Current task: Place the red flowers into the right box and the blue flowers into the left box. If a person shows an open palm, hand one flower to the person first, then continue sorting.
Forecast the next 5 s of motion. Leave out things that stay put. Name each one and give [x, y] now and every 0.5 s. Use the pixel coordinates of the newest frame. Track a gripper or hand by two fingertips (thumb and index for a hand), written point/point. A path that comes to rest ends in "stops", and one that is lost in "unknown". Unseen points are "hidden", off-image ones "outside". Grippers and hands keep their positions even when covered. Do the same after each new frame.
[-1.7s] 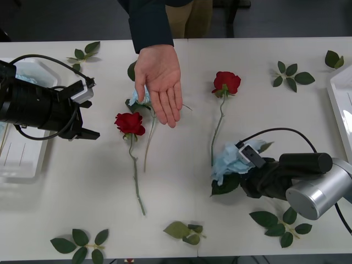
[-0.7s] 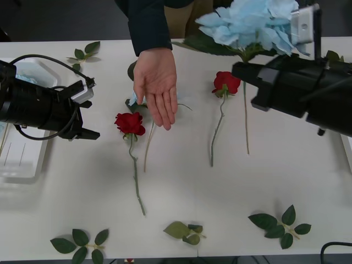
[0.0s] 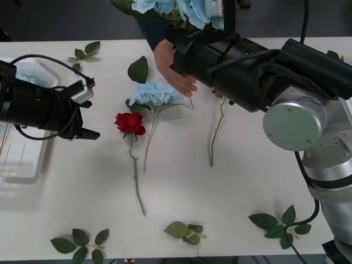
red rose: [223, 110] [223, 110] [223, 110] [223, 110] [223, 110] [223, 110] [223, 110] [233, 96] [325, 78] hidden hidden
blue hydrangea: [154, 114] [154, 114] [154, 114] [154, 114] [154, 114] [154, 114] [154, 114] [154, 114] [154, 112] [153, 107] [152, 102]
hand on the left: [179, 58]/[196, 82] [177, 50]/[191, 80] outside outside outside outside outside outside outside outside outside
robot's left gripper: [98, 134]/[91, 107] [98, 134]/[91, 107] [91, 139]/[80, 115] [95, 151]/[78, 134] [114, 149]/[90, 138] [121, 152]/[93, 144] [137, 155]/[108, 151] [139, 161]/[110, 155] [147, 155]/[119, 150] [149, 149]/[121, 144] [145, 142]/[118, 136]
robot's right gripper: [167, 28]/[168, 28] [158, 29]/[177, 22] [171, 59]/[202, 43] [224, 126]/[248, 119] [207, 105]/[232, 108] [208, 105]/[233, 108] [216, 110]/[225, 110] [221, 102]/[222, 102] [323, 73]/[324, 73] outside outside

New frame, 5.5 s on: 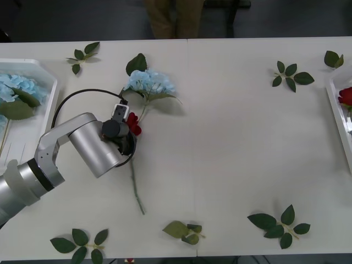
red rose: [129, 155] [118, 157] [114, 166] [144, 120] [174, 74] [197, 48] [208, 50] [212, 51] [212, 57] [237, 57] [307, 68]
robot's left gripper: [130, 142]/[113, 138] [120, 142]/[120, 142] [117, 149]/[117, 149] [131, 118]/[131, 118] [174, 44]/[173, 44] [208, 33]/[207, 33] [218, 45]/[218, 45] [218, 45]/[218, 45] [222, 51]/[212, 42] [225, 73]/[197, 49] [142, 134]/[118, 124]
robot's right gripper: outside [349, 80]/outside [235, 79]/[259, 83] [202, 97]/[223, 98] [253, 86]/[259, 85] [245, 107]/[246, 101] [203, 90]/[210, 84] [186, 100]/[191, 96] [183, 94]/[184, 94] [192, 90]/[192, 90] [295, 96]/[295, 96]

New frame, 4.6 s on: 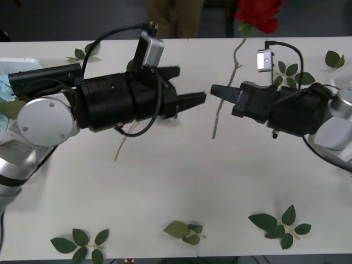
red rose: [244, 56] [323, 70] [349, 62] [347, 53] [311, 59] [295, 54] [260, 40] [217, 22] [216, 16] [216, 10] hidden
blue hydrangea: [143, 108] [143, 108] [143, 108] [143, 108] [143, 108] [143, 108] [143, 108] [143, 108] [143, 108] [143, 108] [137, 89]
hand on the right: outside outside outside [249, 74]/[229, 100] [240, 80]/[218, 104] [236, 80]/[214, 102] [235, 78]/[212, 101] outside outside outside outside
robot's left gripper: [205, 91]/[182, 68] [134, 133]/[109, 123] [137, 131]/[109, 123] [146, 130]/[119, 124] [148, 123]/[122, 119] [148, 123]/[122, 119] [148, 123]/[122, 119] [147, 123]/[121, 118] [147, 123]/[121, 118] [147, 122]/[121, 117] [135, 119]/[129, 118]
robot's right gripper: [209, 87]/[209, 87] [311, 105]/[311, 105] outside outside [301, 95]/[301, 95] [281, 85]/[281, 85] [248, 51]/[249, 50] [200, 17]/[201, 17] [194, 20]/[208, 15] [182, 27]/[223, 14] [231, 73]/[266, 62]

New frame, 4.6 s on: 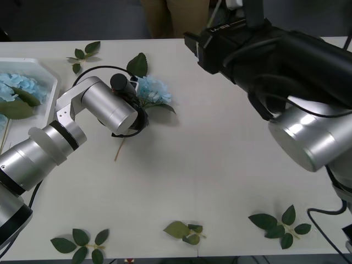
red rose: [216, 8] hidden hidden hidden hidden hidden hidden hidden hidden hidden [228, 4]
blue hydrangea: [143, 108] [135, 84] [128, 61] [120, 37] [144, 31] [167, 25] [191, 19] [190, 19] [190, 19] [191, 18] hidden
hand on the right: outside outside outside outside outside outside [201, 42]/[190, 69] [199, 43]/[194, 68] [196, 43]/[197, 66] [196, 35]/[201, 63] outside
robot's left gripper: [145, 122]/[121, 117] [132, 119]/[132, 118] [125, 116]/[125, 116] [112, 58]/[112, 58] [156, 28]/[156, 28] [183, 32]/[182, 32] [193, 20]/[193, 20] [193, 20]/[193, 20] [200, 24]/[186, 16] [208, 27]/[180, 12] [209, 28]/[181, 13]
robot's right gripper: [189, 33]/[229, 20] [232, 74]/[263, 65] [207, 90]/[227, 80] [229, 89]/[235, 69] [240, 88]/[245, 69] [244, 91]/[249, 71] [244, 92]/[249, 72] [244, 91]/[249, 71] [244, 91]/[249, 71] [245, 94]/[249, 74] [229, 110]/[233, 90]

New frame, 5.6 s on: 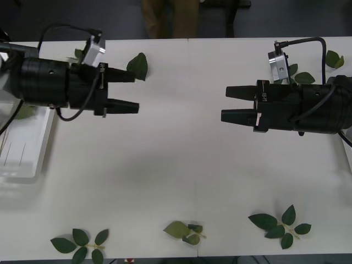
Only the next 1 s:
robot's left gripper: [139, 105]/[136, 78] [102, 123]/[99, 97] [111, 129]/[106, 104]

